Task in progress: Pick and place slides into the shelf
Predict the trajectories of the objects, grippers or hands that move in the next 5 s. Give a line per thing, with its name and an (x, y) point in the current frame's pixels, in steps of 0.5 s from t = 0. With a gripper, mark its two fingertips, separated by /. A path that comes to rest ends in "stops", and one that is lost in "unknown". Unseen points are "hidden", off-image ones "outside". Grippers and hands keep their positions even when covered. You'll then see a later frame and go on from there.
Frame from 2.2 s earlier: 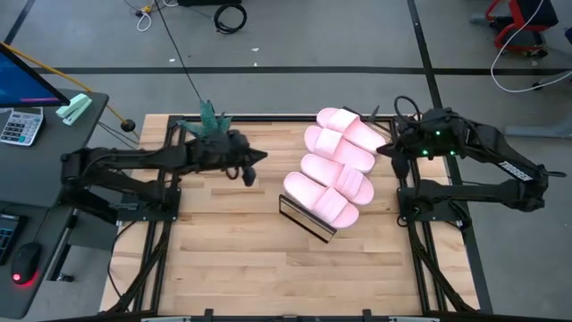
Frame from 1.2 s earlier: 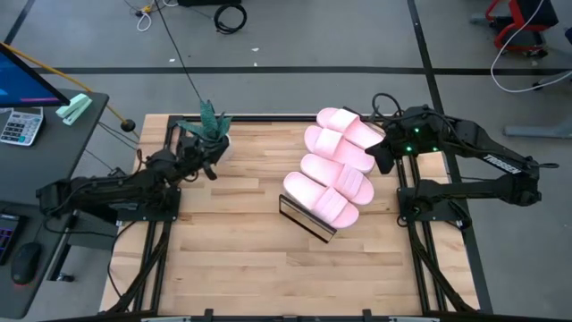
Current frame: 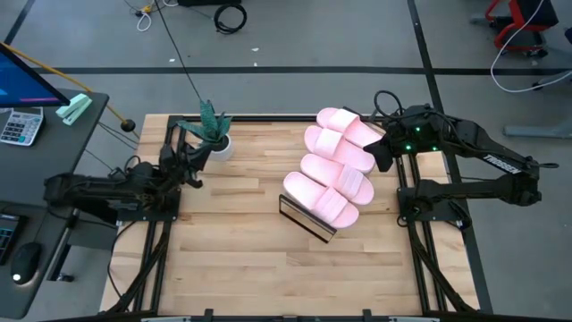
robot's left gripper: (213, 147)/(213, 147) (208, 147)/(208, 147) (217, 159)/(217, 159) (216, 161)/(216, 161) (219, 171)/(219, 171) (224, 180)/(224, 180) (226, 185)/(226, 186) stops
robot's right gripper: (363, 149)/(363, 149) (363, 149)/(363, 149) (363, 149)/(363, 149) (363, 149)/(363, 149) (363, 149)/(363, 149) (363, 149)/(363, 149) (365, 149)/(365, 149) (381, 148)/(381, 148) (378, 156)/(378, 156) (391, 163)/(391, 163) (386, 168)/(386, 168)

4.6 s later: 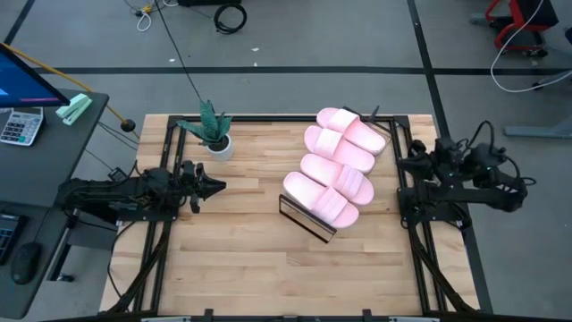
robot's right gripper: (395, 163)/(395, 163) (386, 169)/(386, 169) (388, 171)/(388, 171) (392, 174)/(392, 174) (396, 168)/(396, 168) (379, 166)/(379, 166) (371, 171)/(371, 171) (364, 180)/(364, 180) (361, 183)/(361, 183) (358, 187)/(358, 187) (357, 188)/(357, 188)

